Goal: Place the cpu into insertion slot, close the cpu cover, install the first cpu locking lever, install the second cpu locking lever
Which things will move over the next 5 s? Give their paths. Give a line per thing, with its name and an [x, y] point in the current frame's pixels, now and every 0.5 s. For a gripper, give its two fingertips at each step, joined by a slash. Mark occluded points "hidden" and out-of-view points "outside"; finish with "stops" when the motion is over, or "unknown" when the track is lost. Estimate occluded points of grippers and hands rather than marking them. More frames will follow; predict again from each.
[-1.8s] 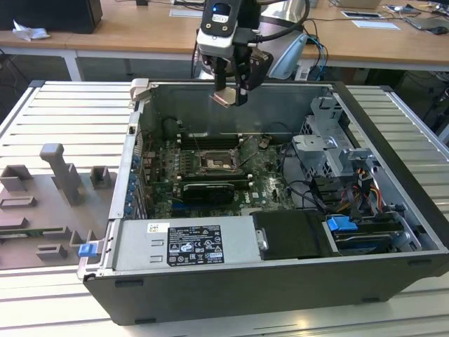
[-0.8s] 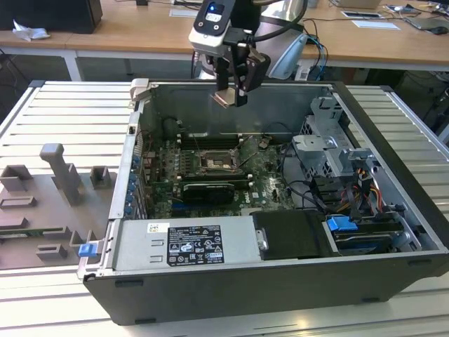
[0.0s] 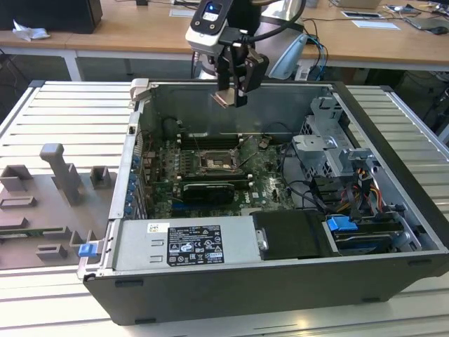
gripper: [239, 108]/[224, 94] [239, 108]/[225, 94] [239, 108]/[226, 94] [238, 109]/[227, 95] [238, 109]/[227, 95] [238, 109]/[228, 95] [237, 110]/[229, 95] [237, 111]/[229, 96] [237, 112]/[230, 97] [237, 113]/[230, 98] [236, 116]/[230, 101]

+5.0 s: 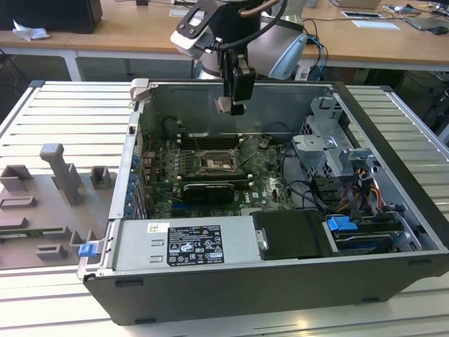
silver CPU chip: [229, 105] [229, 108] [230, 110] [230, 113] [230, 116] [229, 119] [229, 122] [227, 126] [225, 130] [223, 134] [221, 138]
gripper: [236, 116]/[230, 101] [236, 119]/[230, 104] [235, 121]/[230, 106] [235, 125]/[230, 110] [234, 128]/[230, 113] [234, 131]/[230, 116] [234, 134]/[229, 119] [233, 137]/[229, 122] [230, 141]/[227, 125] [226, 145]/[223, 129] [225, 149]/[222, 133]

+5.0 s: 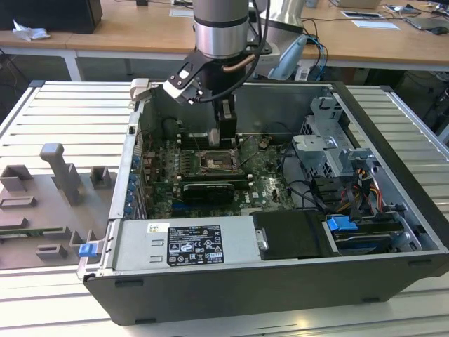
silver CPU chip: [221, 138] [220, 141] [220, 144] [220, 147] [220, 152] [219, 155] [219, 157] stops
gripper: [225, 149]/[222, 133] [225, 152]/[221, 137] [225, 156]/[220, 141] [224, 160]/[220, 144] [224, 164]/[220, 148] [223, 167]/[220, 152] [223, 168]/[219, 153] stops

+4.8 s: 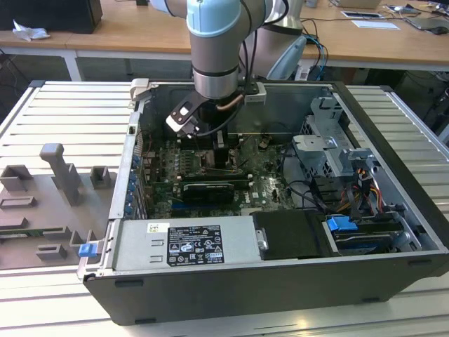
gripper: [221, 169]/[219, 155] [220, 170]/[219, 156] [220, 171]/[219, 156] [221, 171]/[219, 156] [221, 171]/[219, 156] [221, 171]/[219, 156] [221, 172]/[219, 155] [221, 170]/[219, 153] [221, 166]/[219, 149] [222, 163]/[220, 146] [221, 160]/[220, 152]

